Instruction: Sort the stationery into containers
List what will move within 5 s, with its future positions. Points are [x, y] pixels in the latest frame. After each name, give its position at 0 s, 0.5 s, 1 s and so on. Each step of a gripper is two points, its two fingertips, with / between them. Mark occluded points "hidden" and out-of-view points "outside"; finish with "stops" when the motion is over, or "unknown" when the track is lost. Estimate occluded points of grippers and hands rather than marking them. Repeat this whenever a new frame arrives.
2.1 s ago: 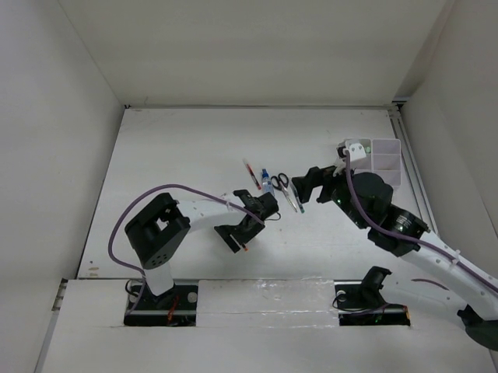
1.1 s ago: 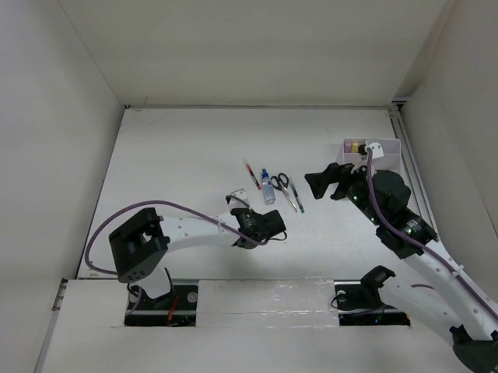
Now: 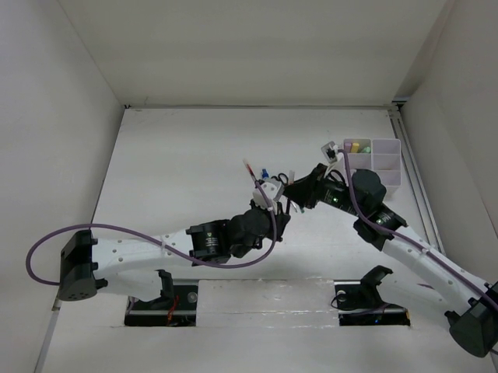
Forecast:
orange pen: [289, 192] [316, 177] [352, 160] [365, 159] [368, 160] [370, 161] [370, 162] [366, 165] [387, 143] [392, 133] [388, 140]
robot's left gripper: [287, 215]/[289, 215] [261, 205]/[291, 215] [227, 208]/[259, 211] [218, 210]/[250, 211] [219, 211]/[250, 212] [219, 211]/[250, 213] stops
robot's right gripper: [278, 190]/[280, 188] [295, 172]/[297, 171] [354, 146]/[357, 147] [368, 146]/[370, 147] [371, 149]/[373, 149] [373, 150]/[375, 151] [371, 150]/[373, 151] [366, 155]/[369, 156] [392, 129]/[394, 131] [396, 123]/[398, 125] [390, 127]/[395, 129]

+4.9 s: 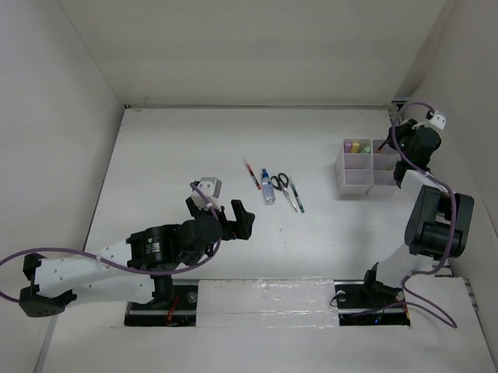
orange pen: [390, 138] [377, 150] hidden hidden hidden hidden hidden [377, 150] [377, 150] [377, 150] hidden
red pen: [252, 174] [252, 174] [252, 174] [252, 174] [252, 174] [252, 174] hidden [253, 165] [261, 164] [266, 166] [320, 146]
robot's left gripper: [223, 211]/[253, 215] [223, 211]/[253, 214] [213, 186]/[241, 176] [244, 177]/[268, 166] [241, 186]/[262, 173] [238, 191]/[256, 180] [243, 187]/[244, 186] [242, 183]/[243, 183] [256, 187]/[258, 187] [262, 189]/[264, 189] [236, 191]/[266, 194]
robot's right gripper: [391, 127]/[394, 129] [380, 122]/[399, 133] [330, 116]/[357, 123] [321, 138]/[348, 141] [315, 149]/[341, 148] [310, 152]/[336, 150] [308, 155]/[333, 152] [300, 156]/[318, 151] [263, 172]/[278, 165] [259, 158]/[259, 158] [320, 122]/[323, 121]

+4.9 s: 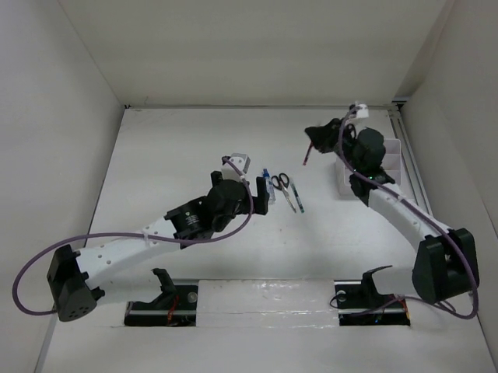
red pen: [310, 148] [367, 135] [391, 134] [393, 144] hidden hidden hidden hidden hidden hidden hidden
robot's left gripper: [238, 188]/[268, 194] [223, 204]/[252, 205] [233, 206]/[261, 210] [236, 207]/[263, 212] [237, 207]/[264, 212] [254, 202]/[284, 202] [287, 200]/[315, 197] [303, 200]/[324, 195] [295, 203]/[315, 198] [296, 199]/[315, 194] [300, 200]/[311, 197]
robot's right gripper: [305, 129]/[308, 128] [381, 110]/[384, 109] [391, 116]/[394, 116] [392, 121]/[395, 122] [380, 117]/[401, 121] [324, 124]/[349, 126] [341, 146]/[371, 151] [359, 150]/[389, 157] [355, 153]/[384, 157] [352, 153]/[381, 157] [351, 154]/[380, 156]

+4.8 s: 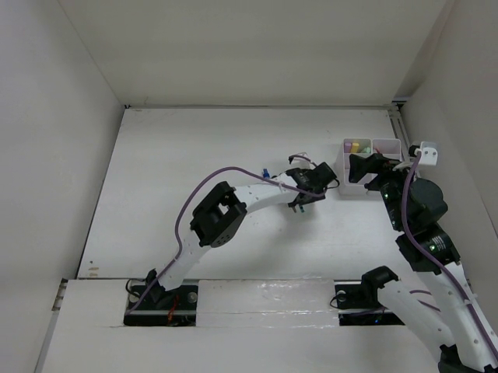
green pen: [297, 196] [302, 195] [302, 195] [297, 202] hidden hidden [318, 180] [336, 161] [376, 142] [396, 133] [400, 129]
robot's left gripper: [297, 201]/[314, 197] [302, 199]/[309, 197] [304, 199]/[306, 199] [302, 202]/[304, 202] [296, 197]/[297, 198] [305, 189]/[306, 189] [311, 195]/[312, 195] [278, 189]/[308, 196] [223, 200]/[255, 202] [214, 207]/[246, 210] [216, 208]/[248, 213]
robot's right gripper: [351, 154]/[380, 156] [350, 154]/[379, 156] [348, 155]/[376, 156] [348, 152]/[375, 154] [334, 158]/[353, 159] [318, 172]/[332, 170] [304, 177]/[305, 177] [324, 148]/[325, 148] [383, 124]/[386, 124] [395, 118]/[398, 119] [398, 119]/[400, 119]

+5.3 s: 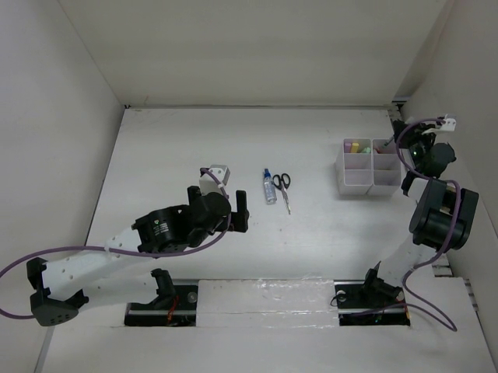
green pen: [398, 131] [397, 133] [395, 135] [394, 136] [385, 146] hidden hidden hidden hidden hidden hidden
robot's right gripper: [396, 121]/[398, 121] [394, 122]/[396, 123] [392, 124]/[394, 125] [390, 126]/[392, 126] [385, 126]/[395, 127] [377, 119]/[397, 122] [368, 132]/[393, 143] [362, 148]/[386, 159] [359, 150]/[383, 160] stops

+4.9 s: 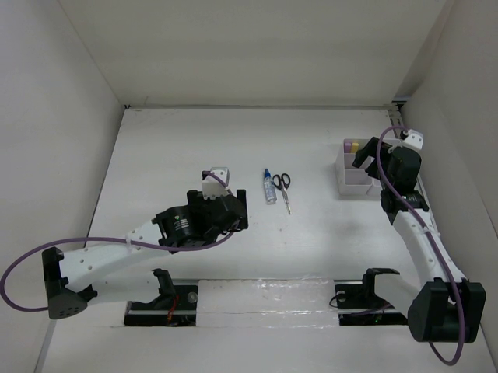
clear bottle with blue cap: [269, 187] [269, 187] [269, 187] [269, 187] [269, 187] [269, 187] [269, 187] [269, 187] hidden [275, 174] [278, 178]
robot's left gripper: [210, 211]/[243, 212] [208, 213]/[240, 209] [209, 218]/[239, 209] [213, 219]/[243, 210] [213, 216]/[242, 207] [238, 197]/[266, 191] [257, 194]/[283, 190] [256, 195]/[277, 191] [262, 195]/[267, 194] [261, 194]/[268, 196] [274, 192]/[279, 196]
robot's right gripper: [358, 152]/[382, 162] [347, 157]/[371, 166] [293, 167]/[318, 163] [269, 184]/[292, 178] [260, 190]/[281, 184] [296, 153]/[324, 155] [320, 154]/[350, 159] [315, 161]/[343, 164] [312, 162]/[340, 164] [296, 167]/[317, 164] [266, 176]/[279, 172]

